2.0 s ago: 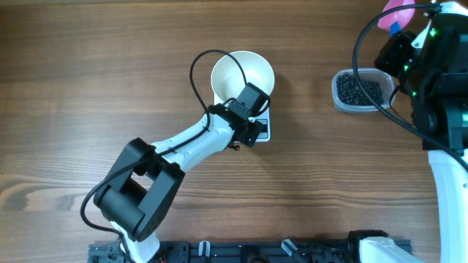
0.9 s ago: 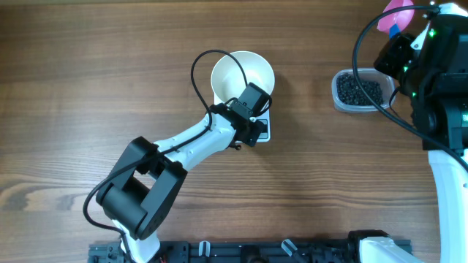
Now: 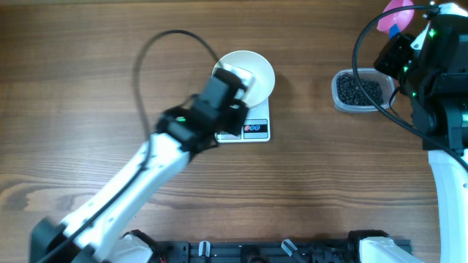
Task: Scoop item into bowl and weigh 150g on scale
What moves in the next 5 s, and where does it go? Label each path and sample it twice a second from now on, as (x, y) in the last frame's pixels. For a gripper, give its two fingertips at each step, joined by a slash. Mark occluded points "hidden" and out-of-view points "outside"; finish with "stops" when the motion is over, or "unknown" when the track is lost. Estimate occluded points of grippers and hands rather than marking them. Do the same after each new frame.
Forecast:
pink scoop with blue handle: (395, 20) (394, 23) (408, 14) (423, 2) (409, 2) (397, 3) (395, 7) (393, 9) hidden hidden hidden
left gripper: (243, 115)/(241, 121) (174, 96)/(175, 101) (158, 95)/(159, 99) stops
right gripper: (393, 37)/(399, 34) (391, 40)/(397, 37) (403, 31)/(410, 28) (417, 19)/(423, 17) (404, 17)/(411, 16) (394, 17)/(401, 16) (392, 23)/(398, 22) (393, 24)/(399, 22) (404, 6)/(409, 3) outside outside

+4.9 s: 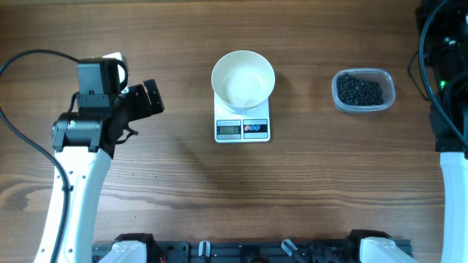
pink scoop with blue handle: hidden hidden (452, 1) (433, 8) (410, 23) (381, 51) (394, 68) (388, 77) (376, 85) (373, 89) (373, 89)
left gripper: (158, 95)/(159, 99) (158, 95)/(159, 99) (158, 95)/(159, 99) (178, 103)/(178, 108) (209, 128)/(206, 133) (216, 148)/(213, 153) (215, 149)/(211, 153) (215, 149)/(211, 153) (215, 149)/(211, 153) (216, 146)/(212, 150) (218, 132)/(215, 138)
right gripper: outside (451, 3)/(457, 1) (446, 8)/(453, 8) (427, 25)/(434, 24) (406, 41)/(412, 39) (382, 62)/(386, 60) (395, 77)/(399, 75) (389, 86)/(392, 83) (379, 93)/(381, 89) stops

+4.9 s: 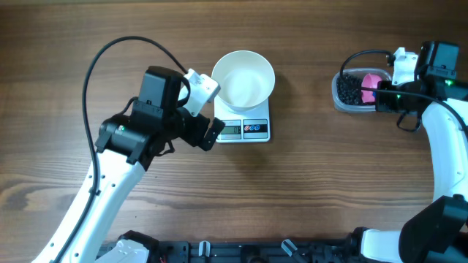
pink scoop with blue handle: (373, 89) (373, 89) (372, 91) (372, 91) (372, 91) (372, 90) (374, 87) (373, 85) (367, 87) stops

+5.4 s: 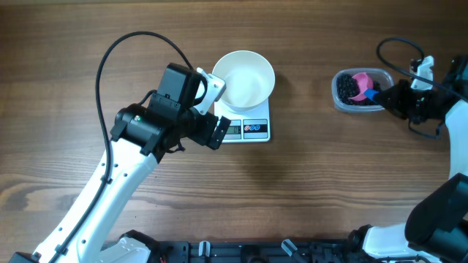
pink scoop with blue handle: (364, 88) (374, 77) (362, 64) (313, 60) (265, 56) (263, 52) (260, 52) (259, 49) (277, 16) (392, 66) (375, 79)
right gripper: (374, 99)/(377, 94) (389, 91)/(392, 86) (382, 82)/(385, 77) (332, 77)/(335, 72) (282, 72)/(284, 67) (279, 68)/(282, 64) (280, 68)/(283, 64) (282, 66)/(284, 61) (297, 38)/(300, 34) (390, 81)/(393, 77) (374, 91)/(377, 88)

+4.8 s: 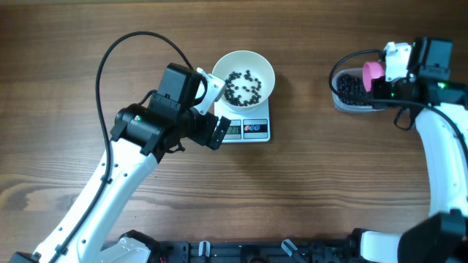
pink scoop with blue handle: (374, 77) (375, 82) (367, 86) (359, 88) (361, 88) (367, 87) (365, 78) (354, 63) (313, 53) (257, 53) (256, 56)
right gripper: (375, 90)/(378, 86) (373, 94)/(376, 90) (367, 96)/(369, 92) (365, 98)/(367, 94) (371, 99)/(373, 95) (378, 99)/(381, 94) (379, 92)/(382, 87) (372, 80)/(375, 75) (337, 71)/(339, 66) (280, 68)/(282, 63) (273, 71)/(276, 66)

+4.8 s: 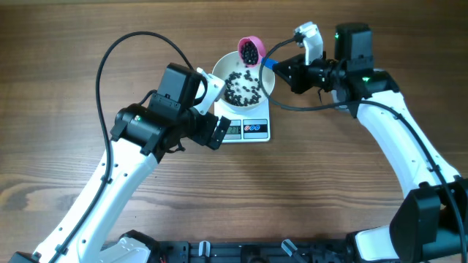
pink scoop with blue handle: (256, 54) (257, 59) (255, 59) (253, 58) (300, 64) (350, 70) (382, 78) (380, 88) (373, 89) (360, 89) (359, 87)
right gripper: (273, 69)/(276, 64) (273, 73)/(276, 69) (272, 74)/(275, 70) (271, 73)/(274, 69) (314, 78)/(317, 74) (359, 83)/(362, 80) (388, 89)/(391, 86) (384, 95)/(386, 91) (376, 97)/(378, 93) (365, 100)/(368, 95) (369, 99)/(372, 95)

